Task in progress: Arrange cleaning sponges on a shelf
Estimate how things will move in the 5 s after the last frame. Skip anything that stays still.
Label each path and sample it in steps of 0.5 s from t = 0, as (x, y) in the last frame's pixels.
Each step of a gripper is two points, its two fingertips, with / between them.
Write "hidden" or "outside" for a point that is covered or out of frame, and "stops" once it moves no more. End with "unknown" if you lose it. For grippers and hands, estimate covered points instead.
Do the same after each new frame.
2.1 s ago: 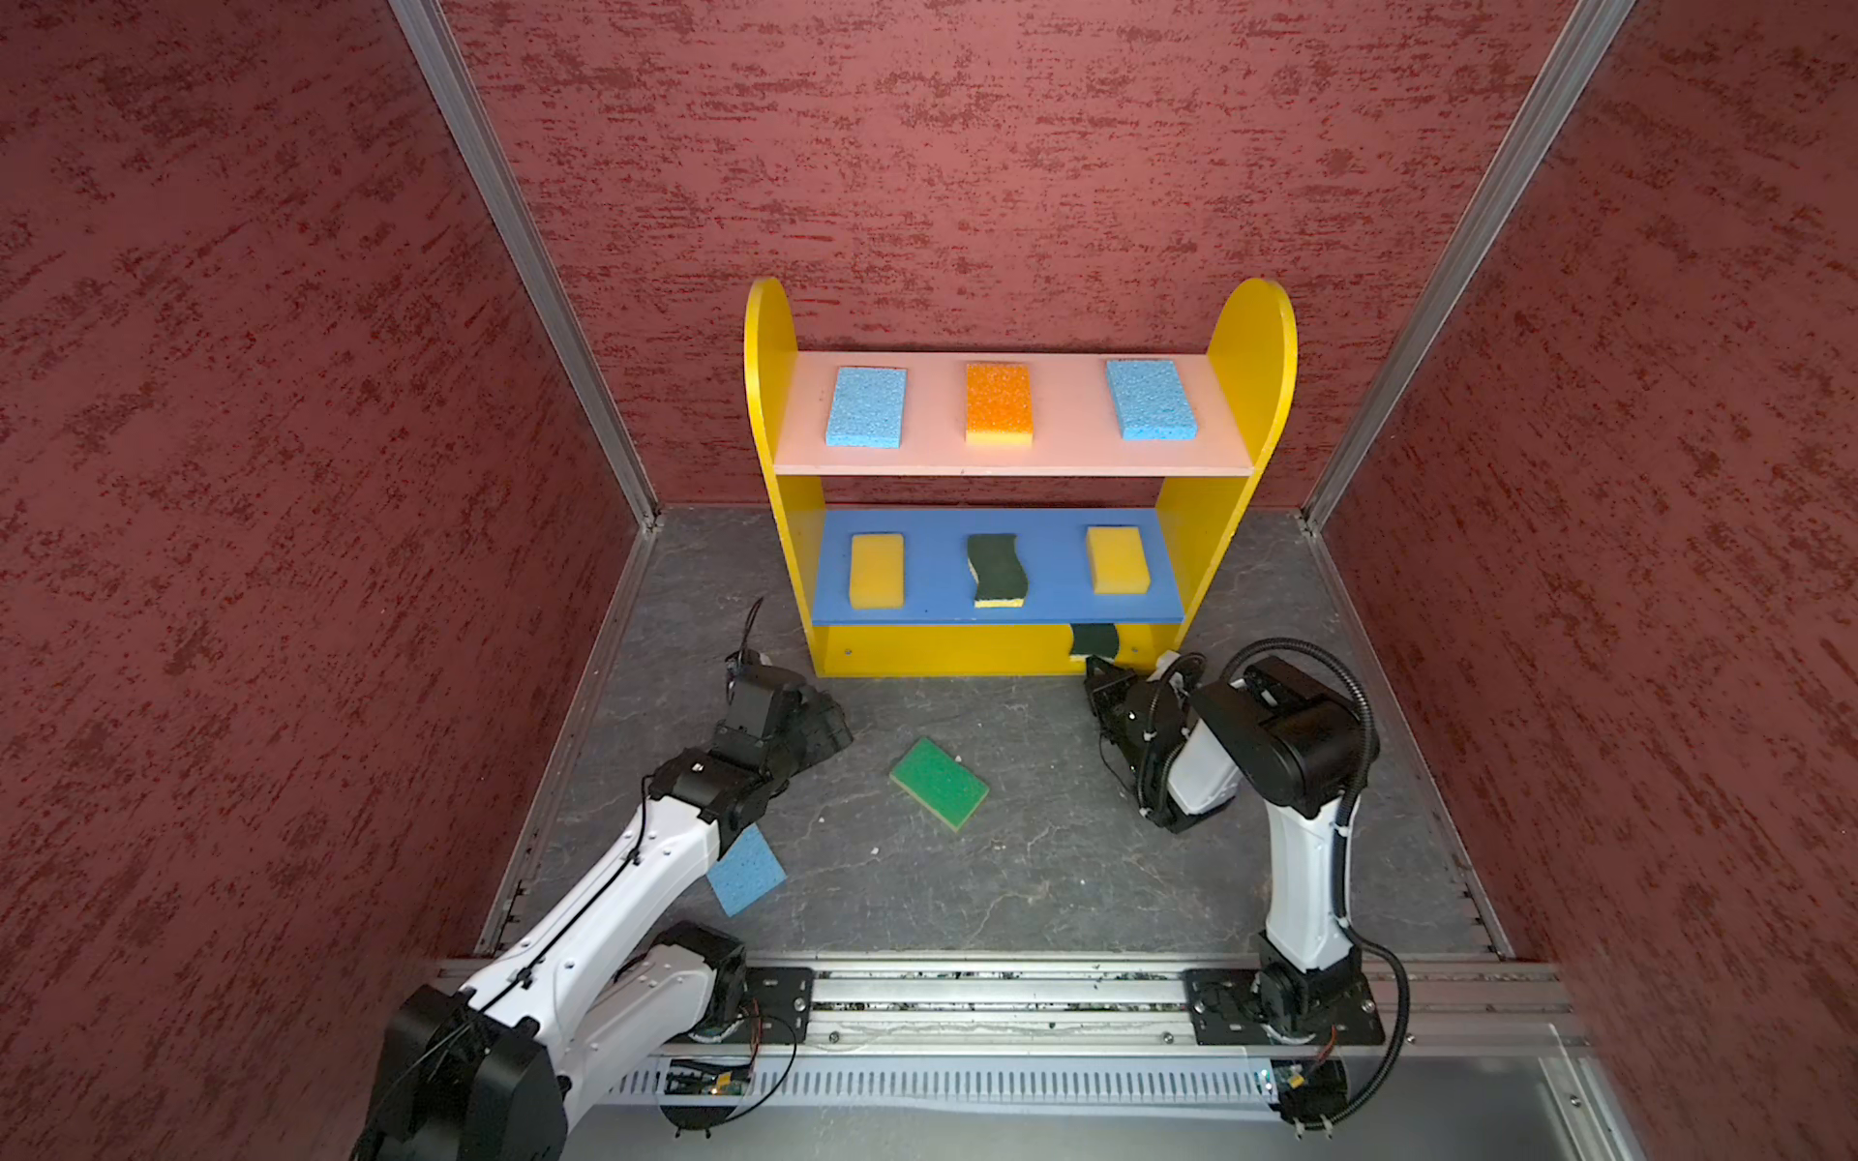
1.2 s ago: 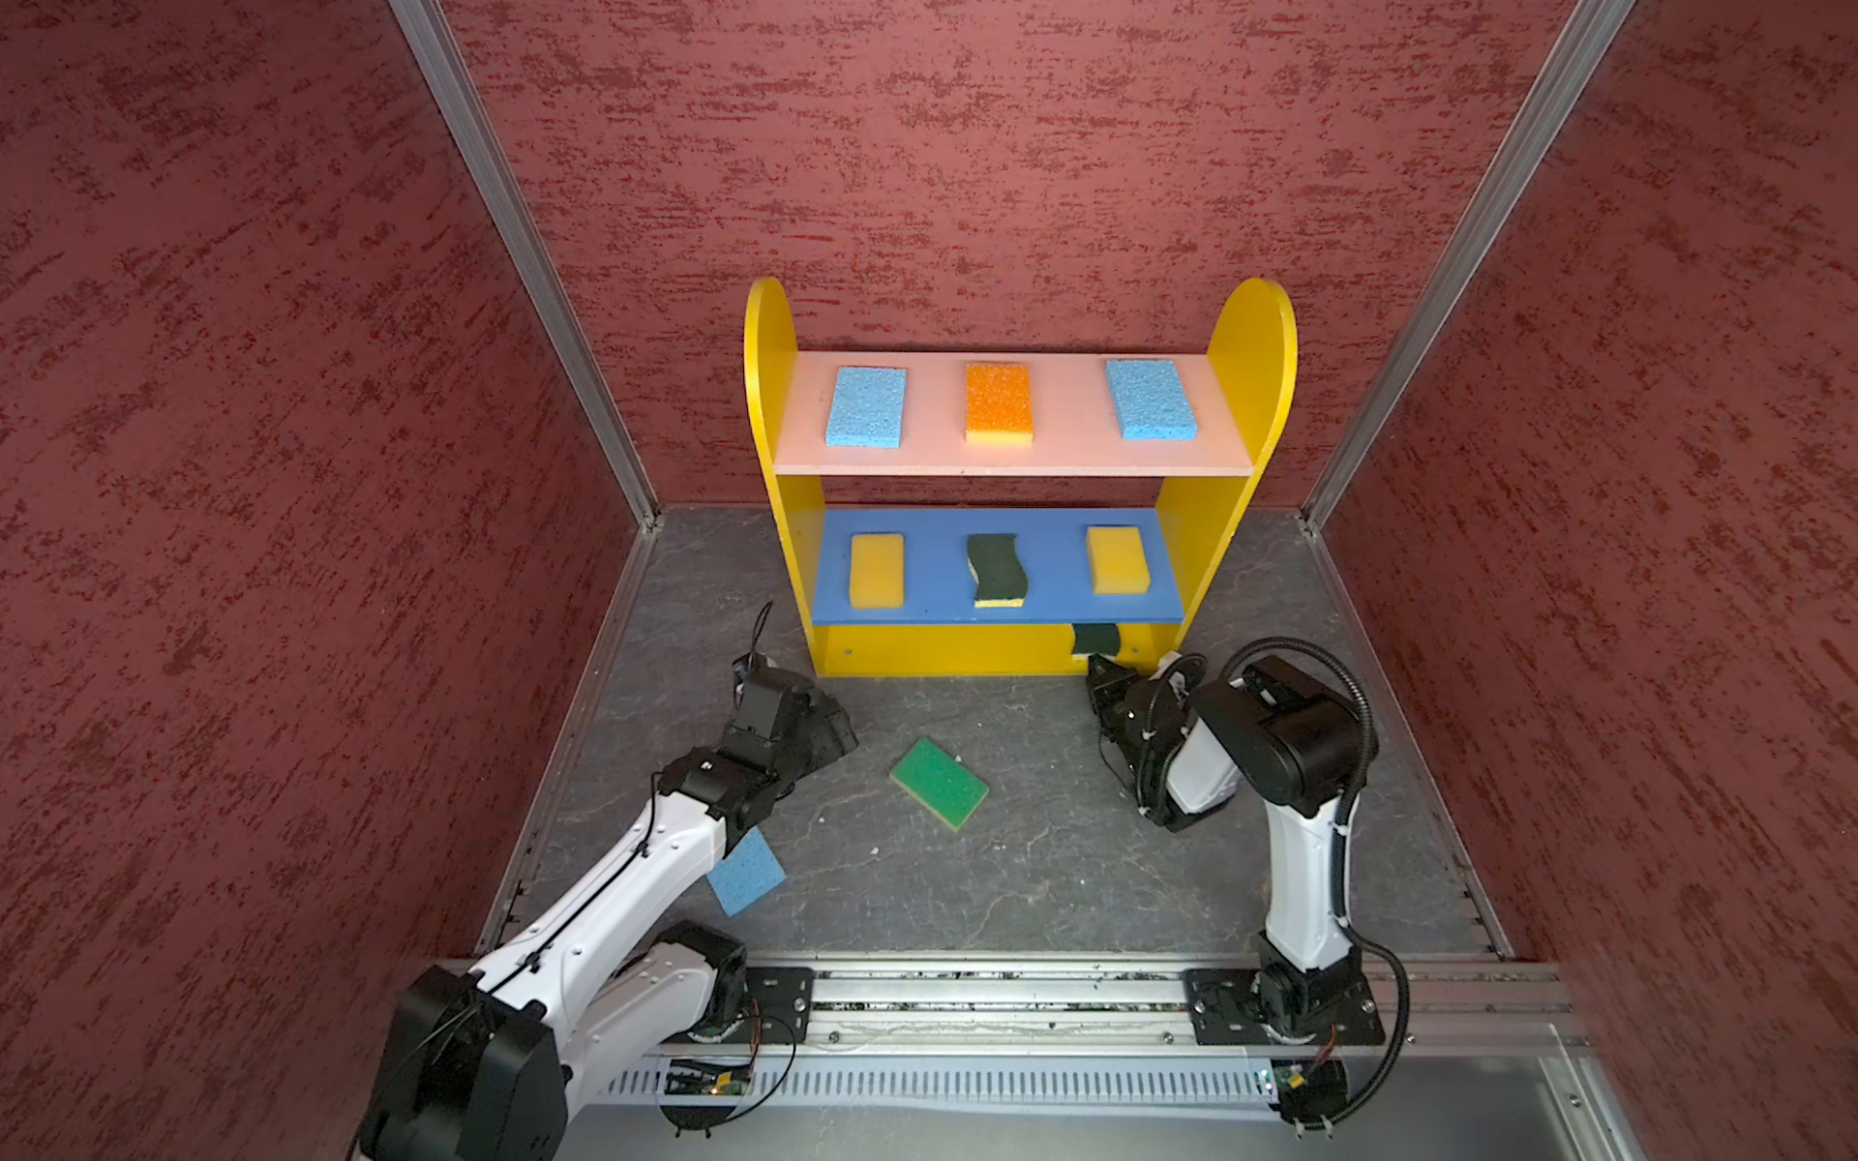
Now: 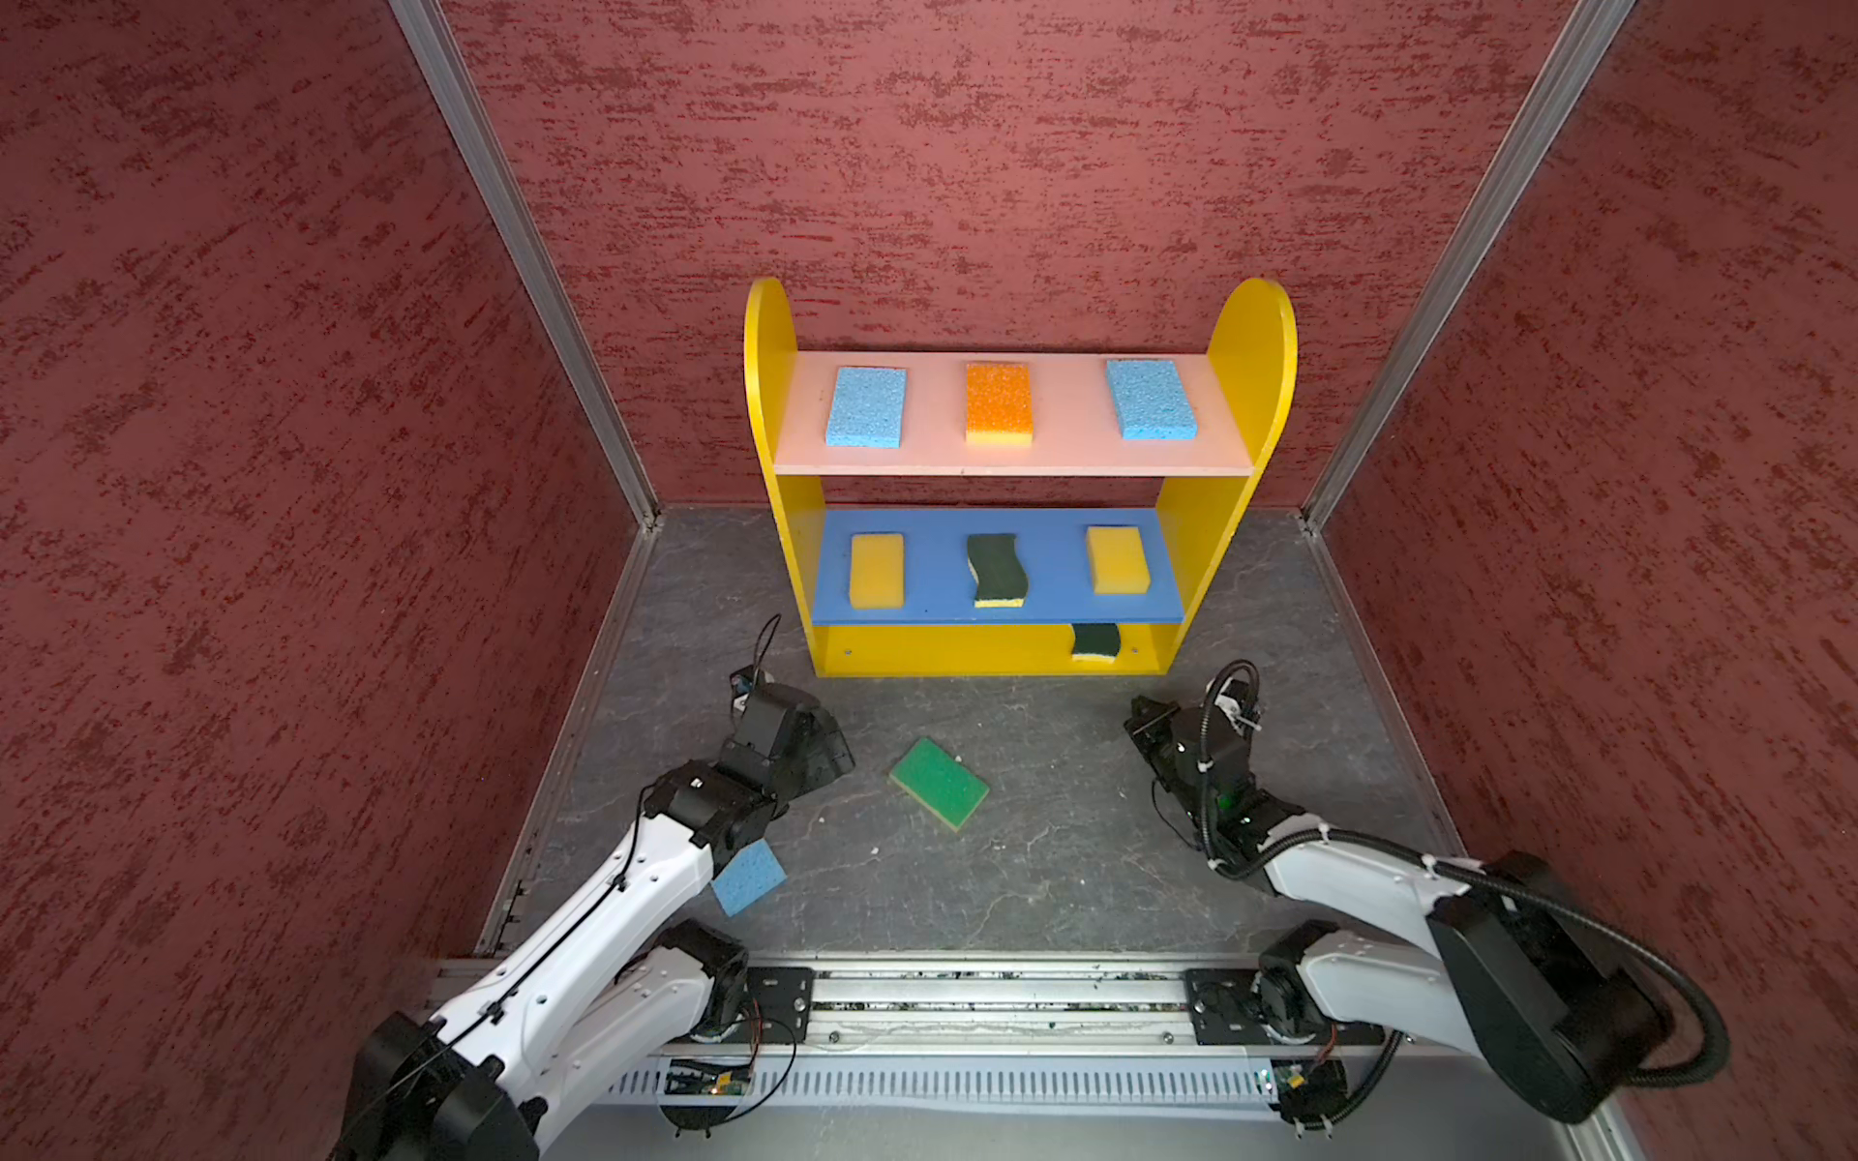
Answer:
flat blue sponge: (746, 871) (746, 871) (746, 871) (746, 871) (746, 871) (746, 871) (747, 871) (759, 867) (795, 836) (834, 803) (836, 801)
robot's left gripper: (777, 764)/(840, 737) (772, 766)/(841, 743) (769, 794)/(841, 771) (759, 821)/(832, 787) (719, 870)/(781, 810) (707, 893)/(765, 829) (713, 893)/(771, 831) (735, 890)/(795, 833) (778, 847)/(842, 807) (809, 800)/(880, 774) (793, 823)/(865, 799)
robot's right gripper: (1139, 700)/(1139, 701) (1189, 715)/(1191, 716) (1182, 728)/(1214, 750) (1145, 725)/(1190, 742) (1111, 718)/(1154, 729) (1091, 709)/(1132, 719) (1086, 706)/(1126, 715) (1089, 710)/(1130, 719) (1103, 715)/(1144, 725) (1114, 721)/(1157, 731) (1115, 727)/(1159, 738)

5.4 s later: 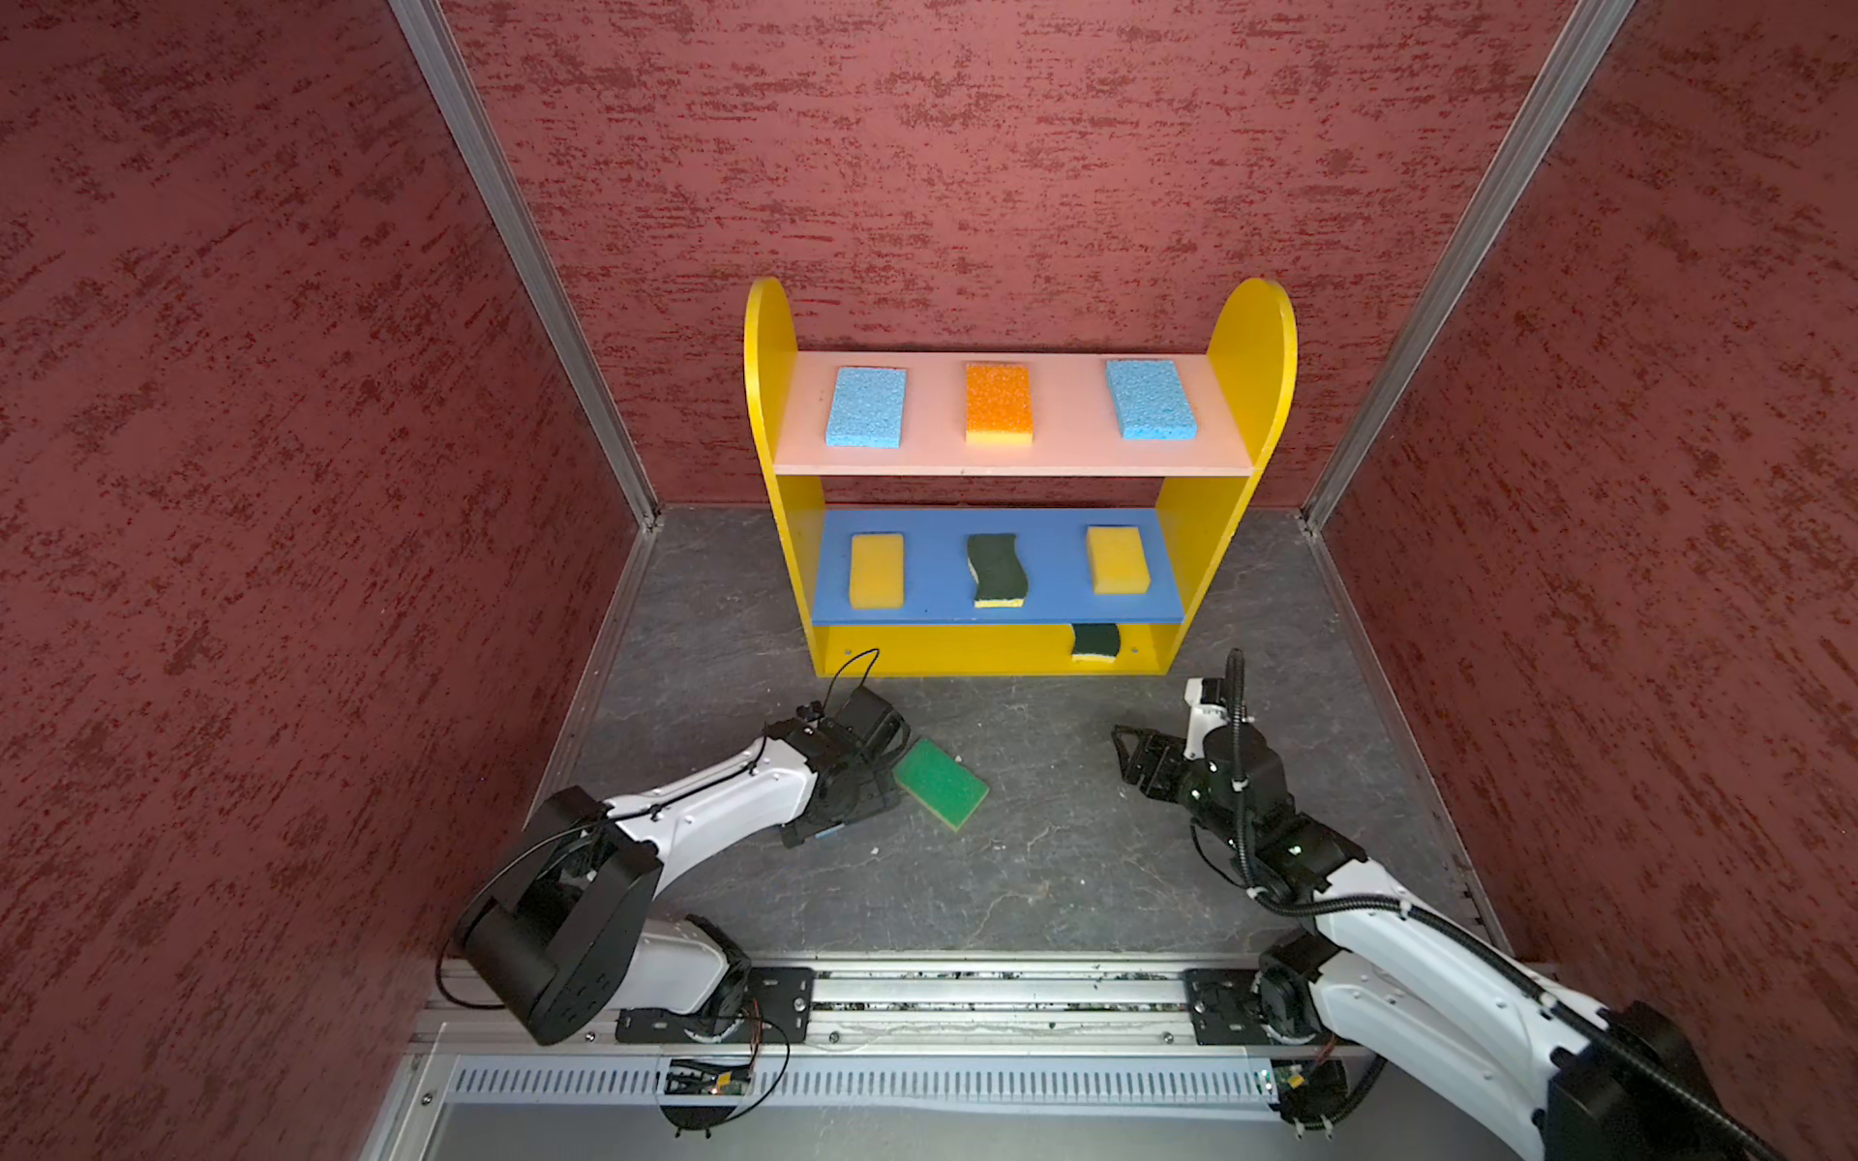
robot's left gripper: (808, 821)/(878, 796) (808, 828)/(870, 802) (813, 822)/(867, 803) (813, 828)/(866, 815) (833, 806)/(888, 800) (879, 759)/(932, 758) (918, 728)/(969, 731) (938, 697)/(987, 698) (954, 681)/(1002, 681) (964, 666)/(1012, 665) (962, 657)/(1012, 655)

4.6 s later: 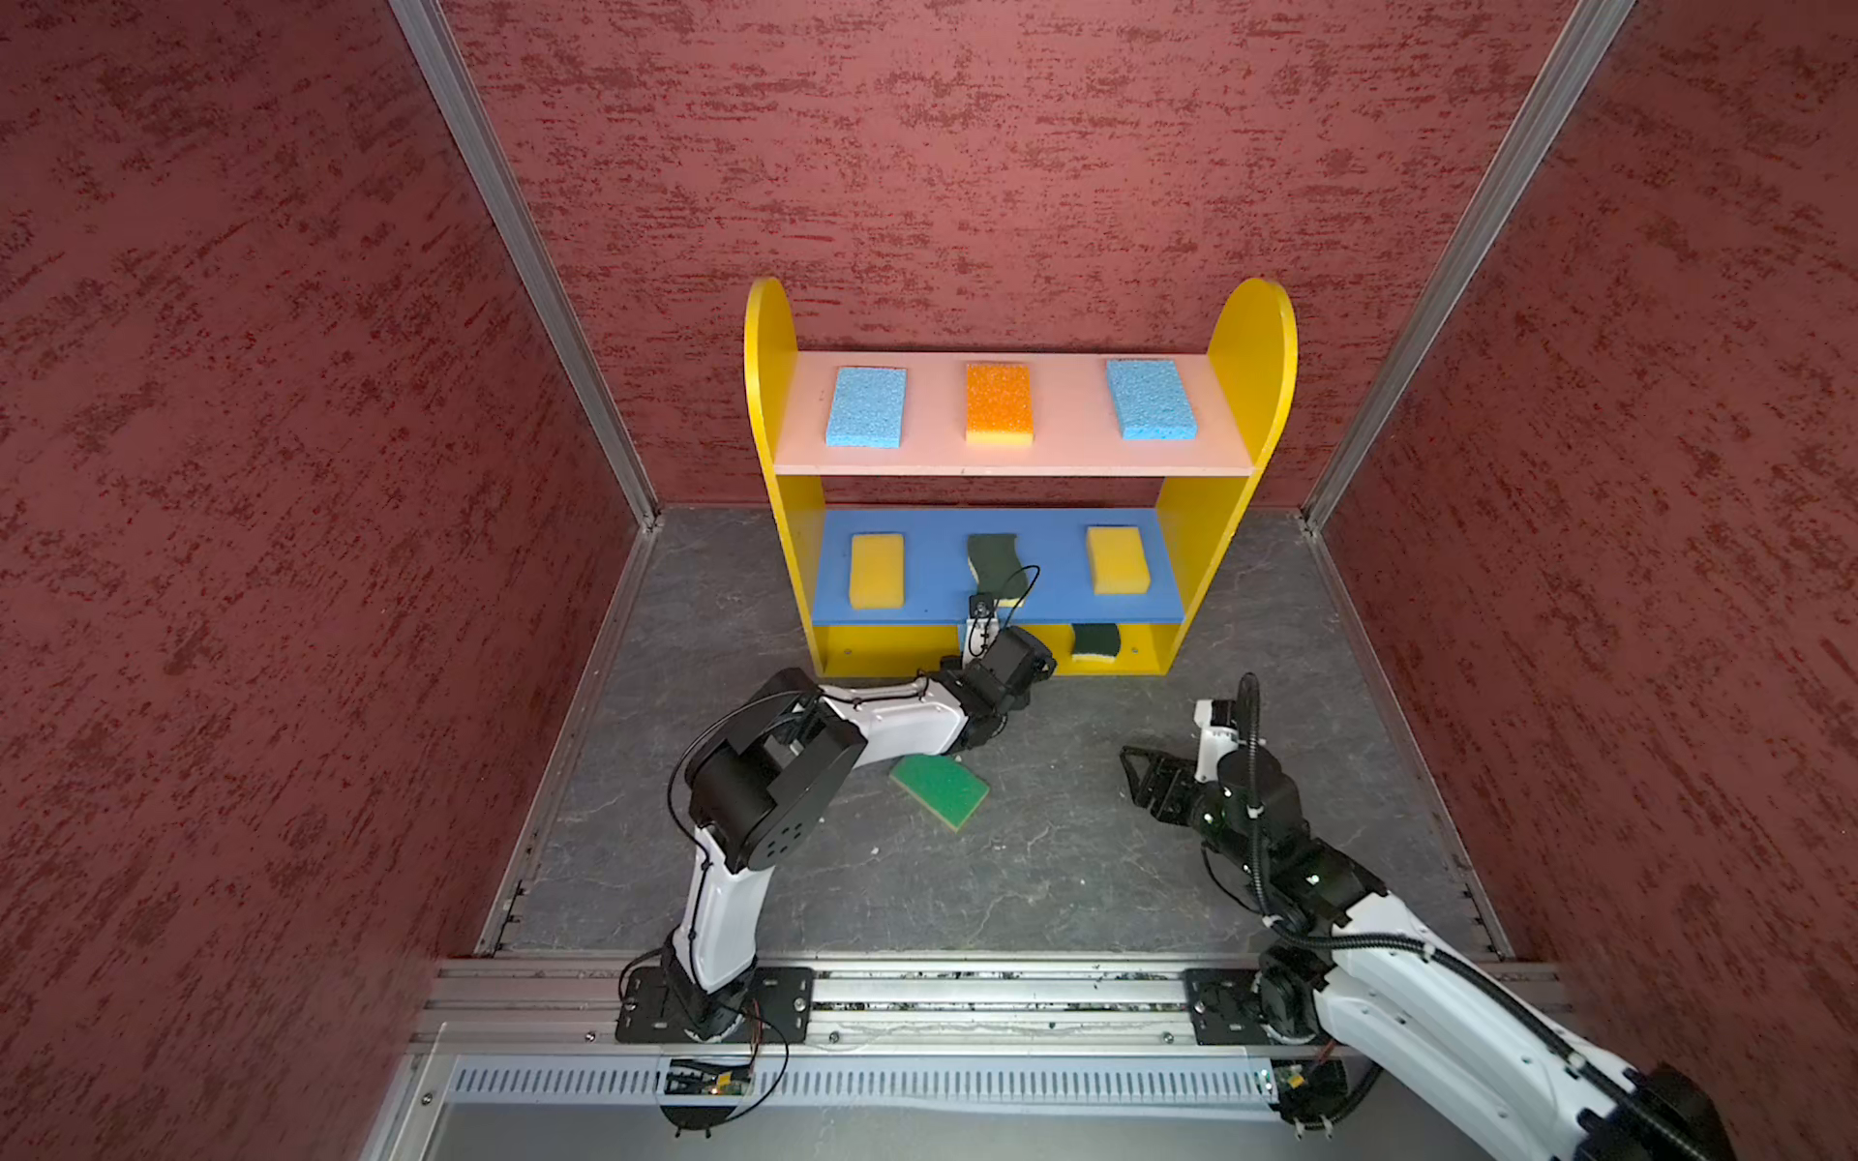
robot's left gripper: (964, 663)/(1011, 663) (962, 656)/(1011, 655) (963, 651)/(1016, 648) (961, 664)/(1017, 664) (931, 664)/(996, 668) (846, 700)/(912, 696) (810, 731)/(869, 723) (798, 746)/(854, 733) (797, 740)/(850, 724) stops
robot's right gripper: (1124, 752)/(1166, 762) (1124, 753)/(1165, 762) (1125, 753)/(1166, 763) (1125, 753)/(1166, 763) (1111, 760)/(1144, 769) (1081, 749)/(1102, 760) (1043, 731)/(1046, 734) (1015, 717)/(1015, 717) (993, 695)/(994, 695) stops

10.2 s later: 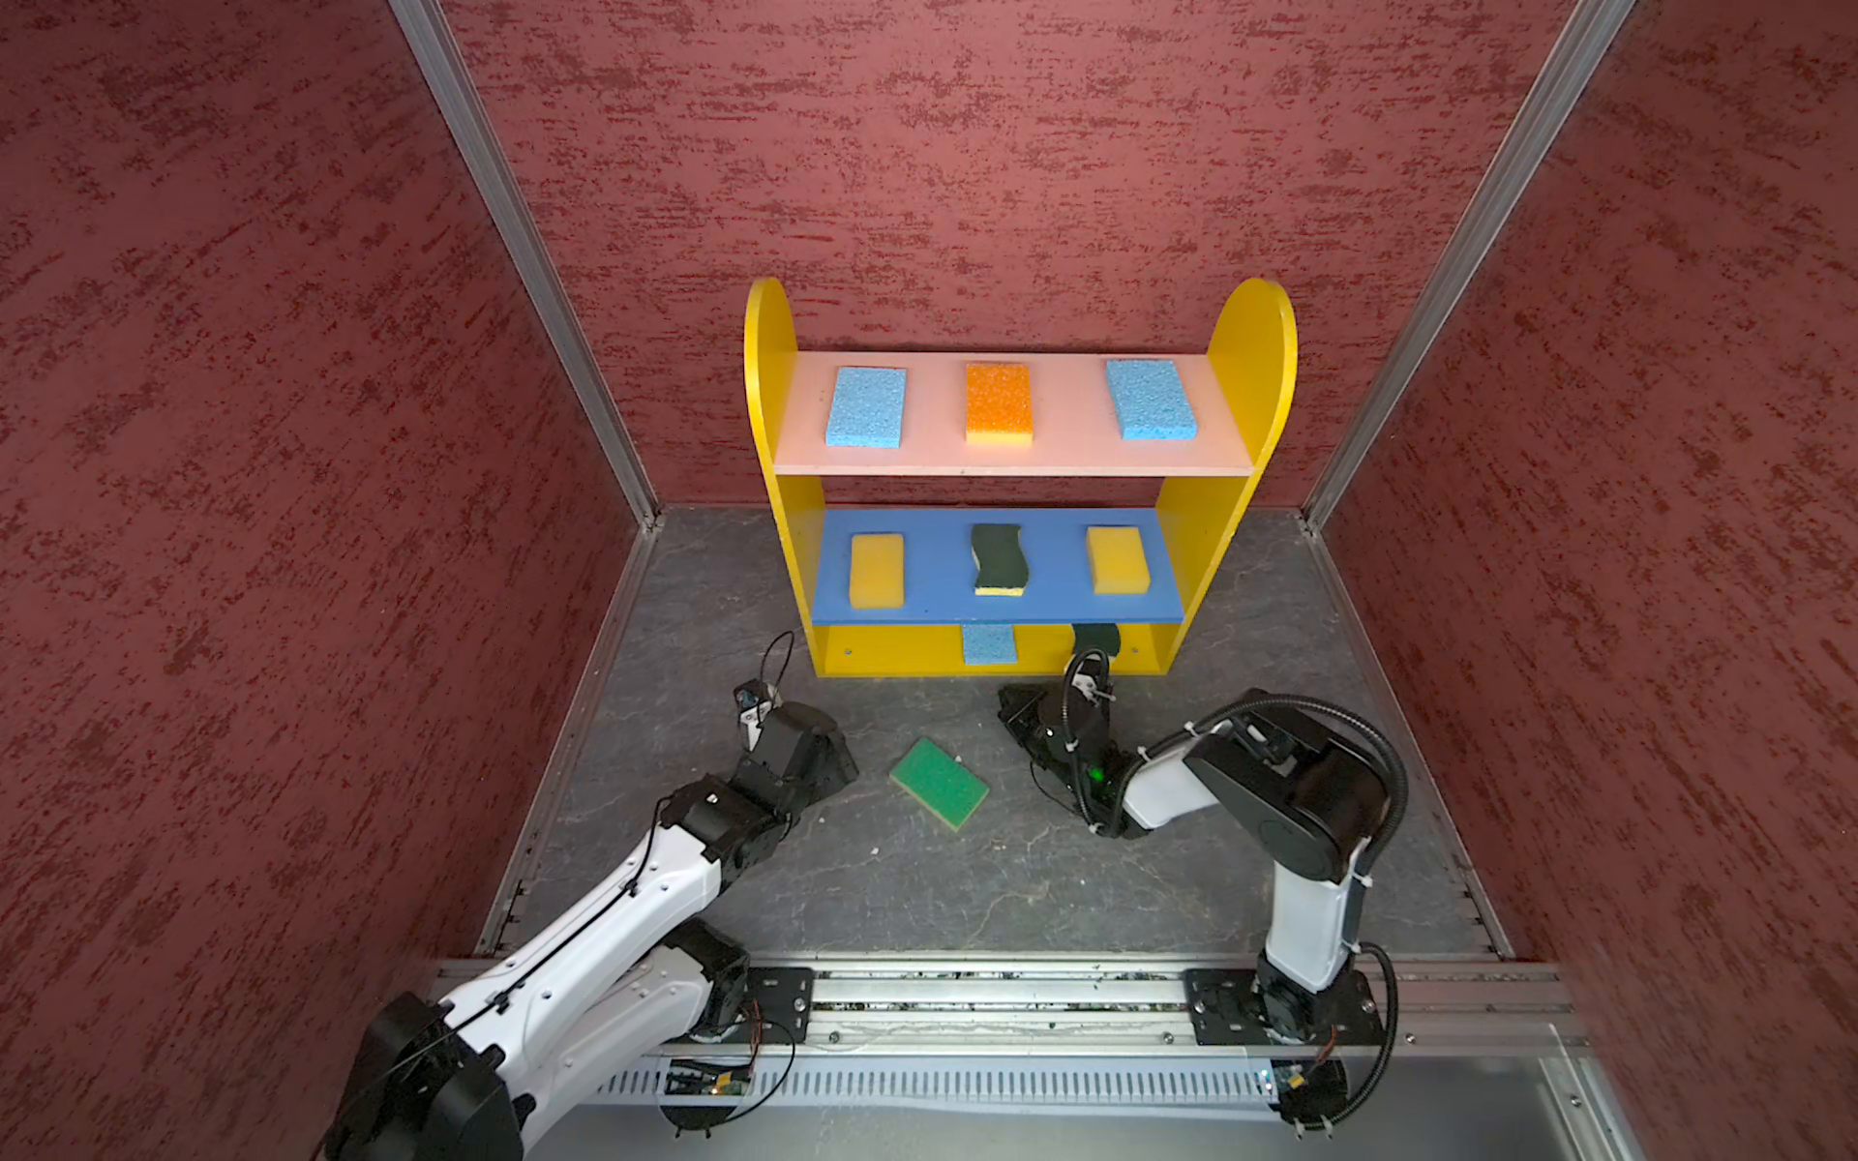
robot's left gripper: (783, 770)/(841, 743) (785, 779)/(850, 753) (799, 791)/(868, 764) (835, 806)/(906, 773) (895, 822)/(963, 786) (937, 821)/(1001, 784) (933, 824)/(996, 787) (920, 828)/(982, 792) (882, 847)/(945, 819) (872, 813)/(945, 813) (883, 803)/(948, 812)
robot's right gripper: (1005, 690)/(1006, 690) (1027, 691)/(1034, 695) (1079, 698)/(1101, 706) (1119, 714)/(1164, 732) (1140, 719)/(1190, 740) (1144, 727)/(1195, 746) (1146, 727)/(1197, 747) (1141, 726)/(1191, 746) (1137, 734)/(1187, 754) stops

